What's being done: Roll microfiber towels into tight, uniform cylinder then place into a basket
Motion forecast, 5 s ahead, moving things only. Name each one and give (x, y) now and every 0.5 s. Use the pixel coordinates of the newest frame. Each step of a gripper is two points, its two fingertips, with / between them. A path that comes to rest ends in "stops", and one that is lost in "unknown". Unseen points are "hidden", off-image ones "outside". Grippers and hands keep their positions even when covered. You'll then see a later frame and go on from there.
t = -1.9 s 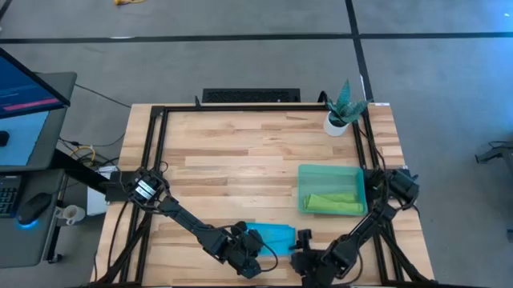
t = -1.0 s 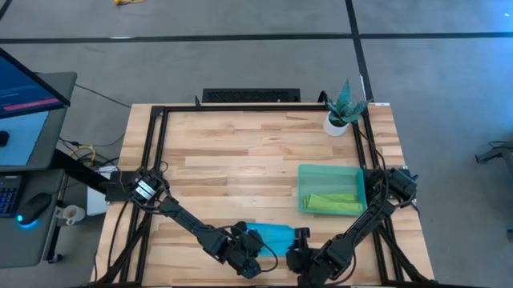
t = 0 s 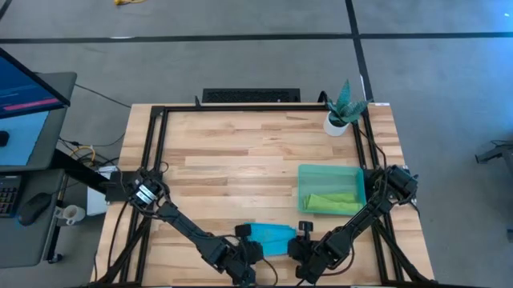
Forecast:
blue microfiber towel: (269, 239) (269, 239) (269, 239) (269, 239) (269, 240) (268, 249) (268, 262) (269, 264) (269, 264) (271, 264) (274, 258)
robot's left gripper: (259, 250)/(260, 252) (251, 254)/(251, 255) (249, 255)/(249, 260) (249, 251)/(248, 260) (244, 245)/(245, 252) (239, 263)/(239, 264) (237, 274)/(237, 275) (244, 282)/(244, 283) (247, 277)/(247, 277) (249, 284)/(249, 284) (252, 280)/(253, 280)
robot's right gripper: (291, 248)/(292, 244) (292, 247)/(292, 245) (292, 247)/(292, 246) (291, 248)/(291, 246) (292, 249)/(292, 248) (295, 267)/(295, 266) (295, 279)/(295, 278) (300, 273)/(300, 271) (302, 273)/(302, 272) (306, 272)/(306, 271) (305, 257)/(305, 257)

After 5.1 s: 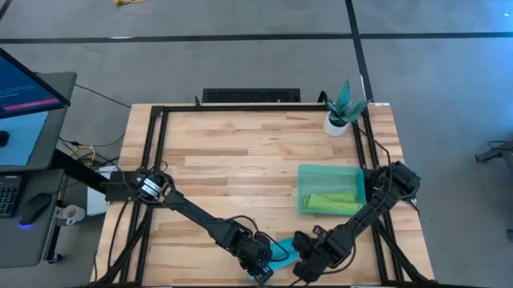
robot's left gripper: (252, 279)/(253, 280) (252, 278)/(253, 280) (237, 270)/(239, 279) (258, 286)/outside (271, 274)/(270, 282) (265, 262)/(265, 270) (256, 254)/(256, 261) (250, 256)/(250, 263) stops
robot's right gripper: (305, 255)/(305, 254) (302, 252)/(302, 251) (303, 250)/(304, 250) (302, 249)/(302, 248) (302, 249)/(302, 248) (302, 249)/(302, 249) (304, 253)/(304, 252) (301, 256)/(304, 250) (303, 256)/(307, 247) (305, 261)/(305, 250) (295, 269)/(292, 257)

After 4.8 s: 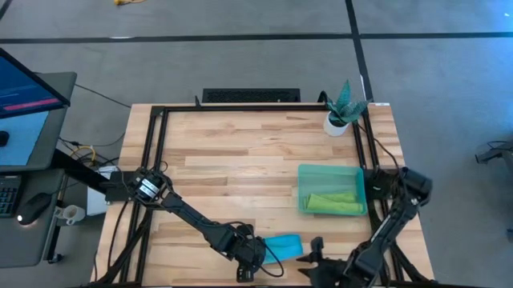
blue microfiber towel: (276, 249) (276, 249) (275, 248) (270, 245) (269, 244) (269, 244) (269, 244) (269, 244) (270, 258) stops
robot's left gripper: (250, 254)/(250, 261) (249, 255)/(249, 262) (250, 254)/(250, 261) (248, 244)/(247, 252) (248, 245)/(247, 252) (251, 250)/(249, 259) (255, 244)/(253, 256) (249, 240)/(248, 248) (240, 257)/(240, 258) (238, 266)/(239, 267) (242, 267)/(242, 268)
robot's right gripper: (298, 269)/(297, 259) (292, 256)/(290, 244) (295, 256)/(294, 244) (295, 253)/(295, 250) (293, 250)/(293, 248) (293, 249)/(293, 248) (293, 249)/(293, 247) (294, 252)/(295, 250) (296, 275)/(296, 273) (300, 282)/(300, 281) (301, 277)/(301, 276)

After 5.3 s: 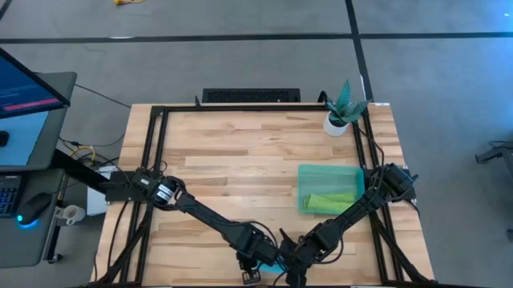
robot's left gripper: (242, 266)/(242, 267) (238, 260)/(238, 267) (237, 260)/(235, 268) (242, 286)/outside (252, 270)/(249, 278) (253, 251)/(252, 259) (248, 254)/(247, 262) stops
robot's right gripper: (300, 276)/(300, 275) (304, 276)/(304, 275) (302, 275)/(302, 274) (291, 274)/(291, 273) (290, 273)/(290, 272) (291, 275)/(292, 274) (290, 276)/(291, 272) (291, 277)/(293, 267) (300, 262)/(302, 252) (287, 267)/(287, 255) (287, 266)/(286, 256)

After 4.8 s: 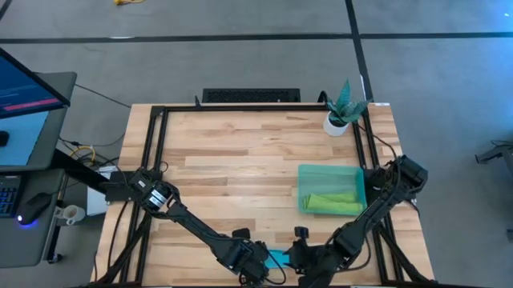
robot's left gripper: (249, 255)/(250, 262) (249, 255)/(250, 262) (250, 254)/(251, 262) (254, 253)/(254, 261) (247, 240)/(248, 248) (240, 231)/(240, 234) (246, 258)/(246, 258) (235, 266)/(235, 266) (246, 254)/(246, 254) (262, 262)/(262, 262) (262, 249)/(262, 256)
robot's right gripper: (284, 264)/(283, 254) (288, 271)/(286, 256) (289, 265)/(289, 252) (292, 258)/(292, 256) stops

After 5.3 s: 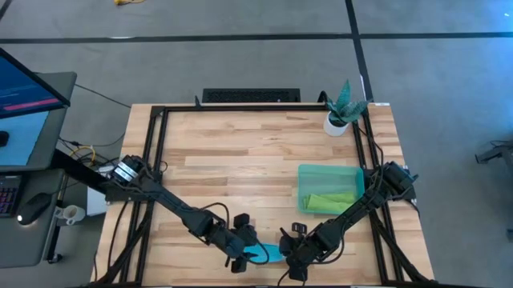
blue microfiber towel: (267, 253) (270, 253) (273, 254) (278, 251) (291, 231) (305, 207) (315, 192) (323, 179) (324, 180) stops
robot's left gripper: (258, 242)/(258, 256) (259, 243)/(259, 255) (258, 257)/(258, 261) (274, 255)/(273, 255) (288, 235)/(287, 236) (298, 201)/(298, 201) (304, 184)/(304, 185) (312, 172)/(312, 173) (315, 179)/(315, 179) (312, 181)/(312, 183) (314, 177)/(313, 185)
robot's right gripper: (290, 256)/(290, 254) (290, 256)/(290, 254) (290, 256)/(290, 254) (300, 249)/(300, 247) (313, 230)/(313, 229) (323, 209)/(323, 207) (331, 194)/(332, 193) (335, 185)/(336, 184) (345, 184)/(346, 183) (345, 188)/(345, 186) (346, 189)/(347, 188)

